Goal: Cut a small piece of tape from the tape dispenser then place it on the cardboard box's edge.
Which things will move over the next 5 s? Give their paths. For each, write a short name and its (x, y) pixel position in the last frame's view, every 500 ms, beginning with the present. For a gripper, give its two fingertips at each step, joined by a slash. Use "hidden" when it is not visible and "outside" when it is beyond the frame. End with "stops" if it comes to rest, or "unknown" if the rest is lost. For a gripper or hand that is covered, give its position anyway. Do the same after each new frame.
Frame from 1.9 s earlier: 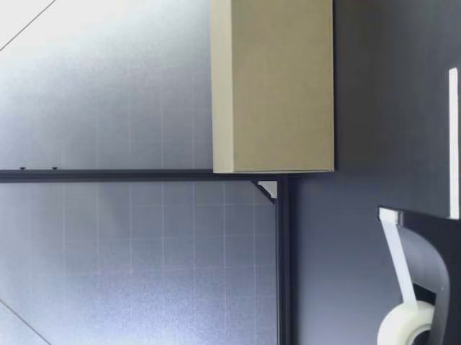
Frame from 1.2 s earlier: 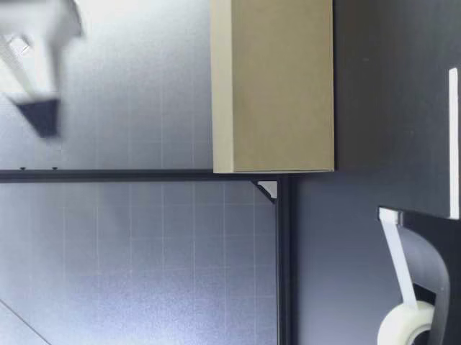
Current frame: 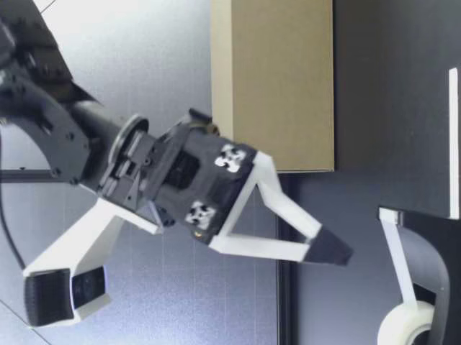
small piece of translucent tape: (395, 244) (395, 244) (395, 244) (395, 244) (395, 244) (375, 249) (360, 213) (370, 184) (389, 177) (387, 169) (321, 170)
robot's right gripper: (309, 254)/(309, 254) (300, 246)/(300, 246) (322, 266)/(341, 251) (346, 264)/(365, 249) (357, 264)/(368, 255) (344, 266)/(347, 264) (325, 237)/(328, 235) (335, 203)/(338, 202) (357, 193)/(359, 192) (390, 180)/(392, 178) (262, 193)/(263, 192)

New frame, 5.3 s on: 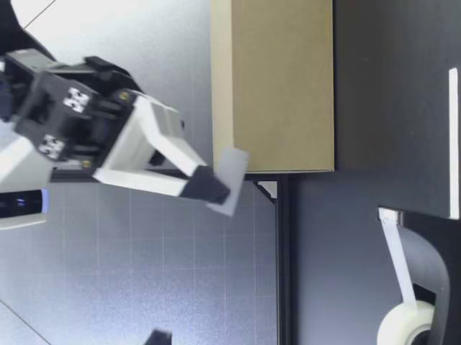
small piece of translucent tape: (228, 181) (170, 198) (156, 208) (156, 207) (158, 207) (160, 207) (167, 194) (190, 179) (209, 170) (222, 168) (229, 165)
robot's left gripper: outside (163, 283)/(157, 295) (150, 253)/(140, 259) (146, 253)/(145, 254) (145, 254)/(145, 254) (146, 253)/(146, 253) (158, 232)/(158, 232) (176, 204)/(176, 204) (207, 196)/(207, 196) (220, 192)/(220, 192) (227, 190)/(227, 190)
robot's right gripper: (197, 196)/(198, 195) (140, 209)/(141, 209) (124, 221)/(126, 221) (123, 221)/(124, 221) (118, 223)/(130, 221) (130, 216)/(149, 209) (124, 160)/(135, 154) (134, 141)/(134, 137) (172, 147)/(172, 146) (190, 155)/(190, 154) (211, 159)/(210, 159)

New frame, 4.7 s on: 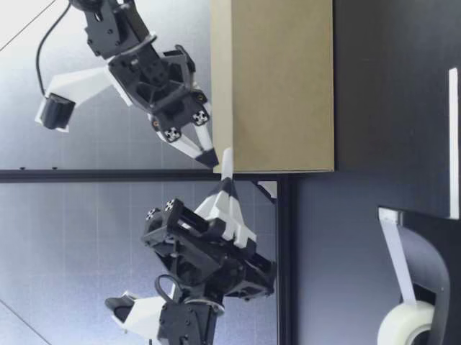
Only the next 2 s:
robot's left gripper: (223, 192)/(223, 192) (227, 190)/(227, 190) (229, 192)/(229, 192) (239, 204)/(216, 185) (190, 217)/(176, 205)
robot's right gripper: (201, 160)/(200, 159) (215, 157)/(214, 156) (217, 169)/(216, 168) (216, 169)/(215, 168) (150, 164)/(150, 164)

